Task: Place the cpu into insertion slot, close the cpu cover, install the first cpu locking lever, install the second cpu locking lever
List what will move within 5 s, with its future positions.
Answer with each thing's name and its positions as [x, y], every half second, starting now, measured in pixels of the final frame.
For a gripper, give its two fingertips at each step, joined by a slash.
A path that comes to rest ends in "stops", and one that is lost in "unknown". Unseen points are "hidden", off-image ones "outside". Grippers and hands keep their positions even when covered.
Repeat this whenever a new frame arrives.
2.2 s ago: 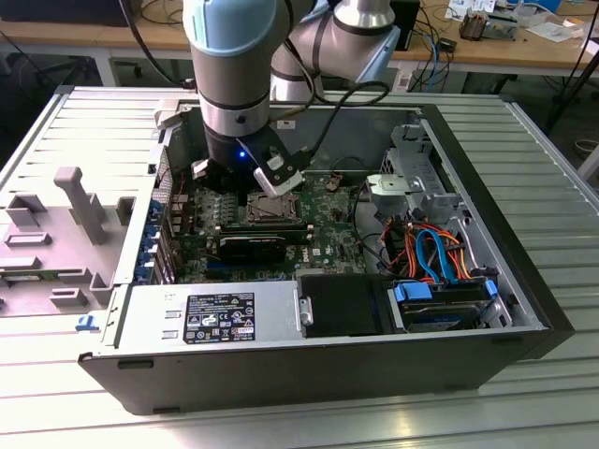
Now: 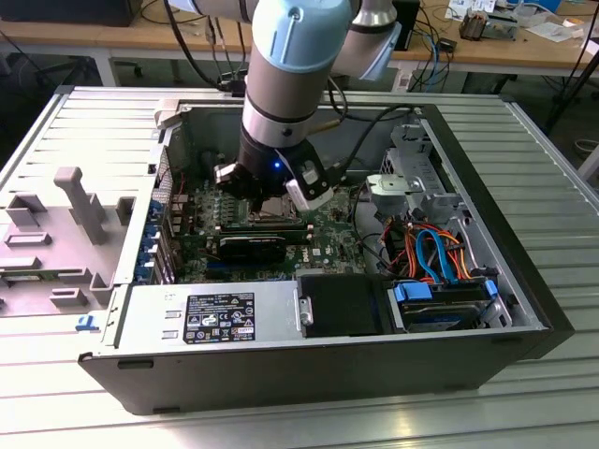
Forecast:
gripper: [257, 206]/[256, 207] [256, 211]/[255, 211] [254, 217]/[254, 217] [249, 221]/[248, 222] stops

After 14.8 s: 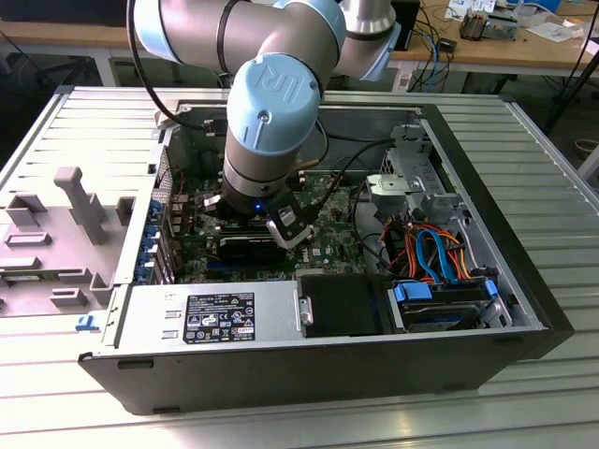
gripper: [244, 220]/[243, 220] [244, 220]/[243, 220] [244, 220]/[244, 220] [244, 222]/[244, 222] [246, 219]/[246, 219] [259, 213]/[259, 214] [265, 203]/[265, 203] [266, 199]/[266, 199] [267, 212]/[267, 212] [269, 212]/[269, 212] [269, 198]/[269, 198]

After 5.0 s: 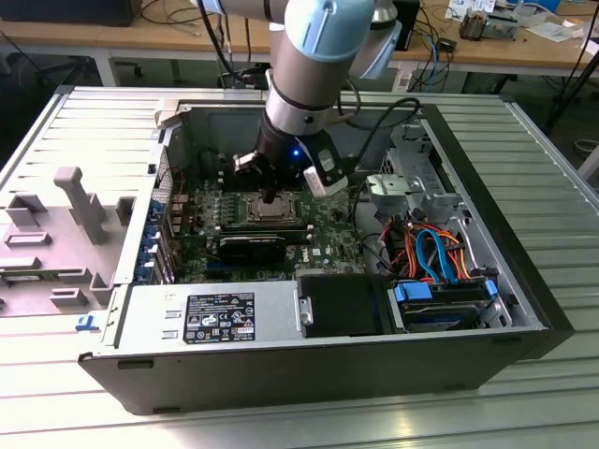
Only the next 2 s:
gripper: [269, 198]/[269, 198] [269, 203]/[269, 203] [270, 210]/[269, 210] [278, 211]/[278, 211] [288, 211]/[288, 211]

